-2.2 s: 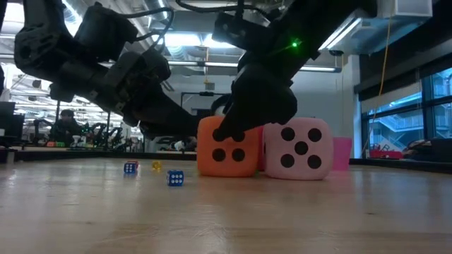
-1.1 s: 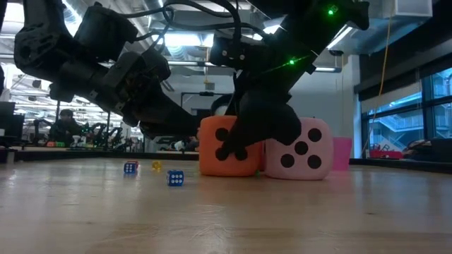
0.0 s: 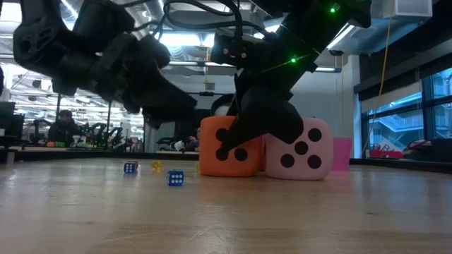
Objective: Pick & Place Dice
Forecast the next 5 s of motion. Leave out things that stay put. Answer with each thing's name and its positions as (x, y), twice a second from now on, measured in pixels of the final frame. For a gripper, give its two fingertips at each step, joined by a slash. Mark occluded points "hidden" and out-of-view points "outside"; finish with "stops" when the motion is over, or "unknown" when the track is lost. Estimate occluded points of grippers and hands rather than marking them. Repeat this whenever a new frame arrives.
large orange die: (230, 146) (230, 144) (230, 143) (229, 143) (229, 138) (238, 110) (261, 70) (293, 93) (314, 121) hidden hidden
pink plastic box: (316, 154) (316, 154) (316, 154) (316, 154) (317, 154) (323, 154) (340, 155) stops
robot's left gripper: (195, 110)/(188, 98) (174, 86)/(168, 74) (169, 87)/(163, 75) (169, 87)/(163, 75) (169, 88)/(162, 76) (166, 92)/(160, 81) (165, 94)/(159, 84) stops
robot's right gripper: (232, 156)/(231, 138) (231, 138)/(229, 125) (229, 129)/(228, 122) (230, 126)/(230, 123) (228, 113)/(228, 113) (245, 90)/(245, 89) (268, 51)/(268, 51) (299, 82)/(299, 82) (314, 103)/(314, 103) (310, 110)/(310, 110) (312, 98)/(312, 92)

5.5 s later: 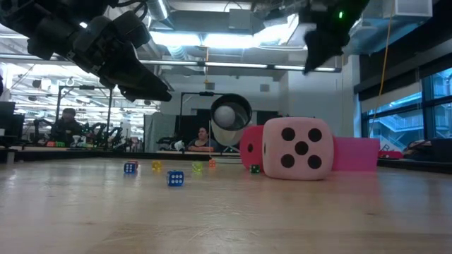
pink plastic box: (340, 155) (340, 155) (340, 155) (338, 154) (333, 154) stops
robot's left gripper: (167, 95)/(161, 87) (167, 94)/(161, 87) (167, 94)/(161, 87) (167, 94)/(161, 86) (167, 95)/(161, 86) (167, 95)/(161, 86) (167, 95)/(161, 86) (169, 95)/(164, 89) (162, 104)/(157, 102) (136, 127)/(131, 127) (141, 126)/(136, 126)
robot's right gripper: (303, 74)/(312, 70) (319, 91)/(324, 88) (338, 128)/(341, 124) (334, 146)/(336, 142) (322, 147)/(322, 147) (322, 138)/(322, 138) (313, 137)/(314, 137) (292, 110)/(293, 109) (248, 41)/(247, 51) (221, 49)/(216, 70) (191, 58)/(196, 73)

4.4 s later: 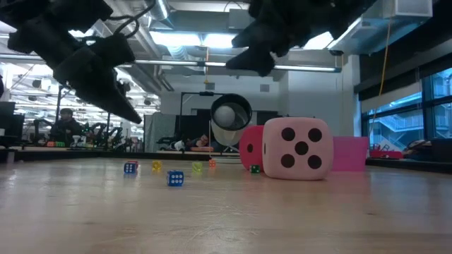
small red die: (133, 165) (133, 165) (133, 165) (133, 165) (134, 165) (133, 165) (131, 164) (160, 75) (198, 35) (213, 48) (215, 47)
robot's left gripper: (138, 121)/(133, 119) (137, 130)/(133, 130) (130, 139)/(125, 140) (132, 158)/(126, 161) (134, 167)/(128, 171) (127, 172)/(124, 174) (134, 162)/(133, 162) (165, 70)/(164, 70) (199, 32)/(199, 33) (215, 42)/(215, 44) (215, 40)/(215, 42)
robot's right gripper: (230, 43)/(225, 65) (193, 61)/(195, 75) (188, 37)/(191, 56) (209, 50)/(213, 71) (210, 52)/(213, 72) (210, 52)/(213, 72) (210, 52)/(213, 72) (234, 46)/(238, 60) (234, 17)/(231, 46) (223, 29)/(220, 61) (222, 26)/(219, 57)

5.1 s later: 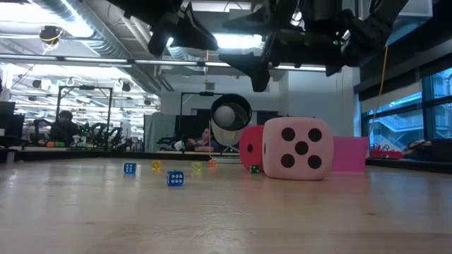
small red die: (215, 47) (216, 45) (218, 43) (219, 42) (220, 42) (220, 42) (220, 42) (220, 41) (224, 38) (247, 18) (284, 19)
robot's left gripper: (216, 38)/(216, 39) (220, 35)/(220, 37) (220, 36)/(220, 38) (220, 36)/(220, 38) (222, 36)/(222, 38) (223, 36)/(223, 37) (223, 37)/(223, 38) (223, 34)/(223, 39) (223, 30)/(223, 37) (203, 14)/(205, 20) (185, 18)/(183, 17)
robot's right gripper: (222, 27)/(219, 57) (221, 23)/(218, 51) (220, 24)/(217, 53) (220, 26)/(218, 52) (220, 32)/(218, 48) (219, 36)/(218, 45) (219, 40)/(219, 45) (220, 40)/(219, 45) (221, 33)/(220, 38) (243, 9)/(241, 14) (294, 26)/(295, 29)

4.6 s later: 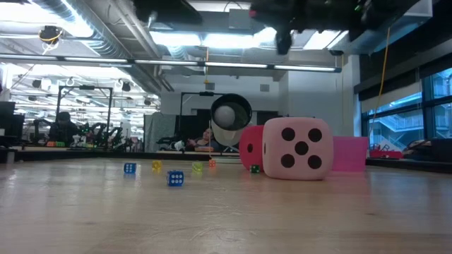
small red die: (253, 13) (292, 21) (323, 35) (326, 68) (317, 93) hidden hidden hidden hidden hidden hidden
robot's left gripper: (198, 12)/(200, 16) (184, 22)/(182, 21) (171, 37)/(169, 34) (163, 43)/(161, 39) (161, 49)/(159, 44) stops
robot's right gripper: (252, 9)/(251, 13) (299, 22)/(300, 25) (321, 33)/(322, 36) (324, 68)/(324, 70) (316, 98)/(318, 99) (309, 101)/(311, 101) (310, 119)/(312, 119) (311, 136)/(312, 136) (317, 141)/(318, 141) (316, 141)/(318, 140) (315, 149)/(317, 149)

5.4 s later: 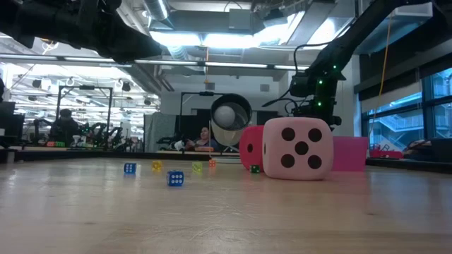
robot's left gripper: (161, 49)/(159, 44) (161, 49)/(159, 44) (161, 49)/(159, 44) (161, 51)/(160, 47) (159, 60)/(158, 55) (148, 49)/(144, 42) (125, 12)/outside (104, 13)/outside outside outside outside
robot's right gripper: (316, 151)/(317, 150) (316, 151)/(318, 150) (316, 151)/(319, 150) (313, 138)/(316, 137) (272, 64)/(274, 68) (260, 13)/(257, 20) outside/(272, 4) outside outside/(241, 13) (238, 4)/(236, 18) (238, 2)/(236, 16)

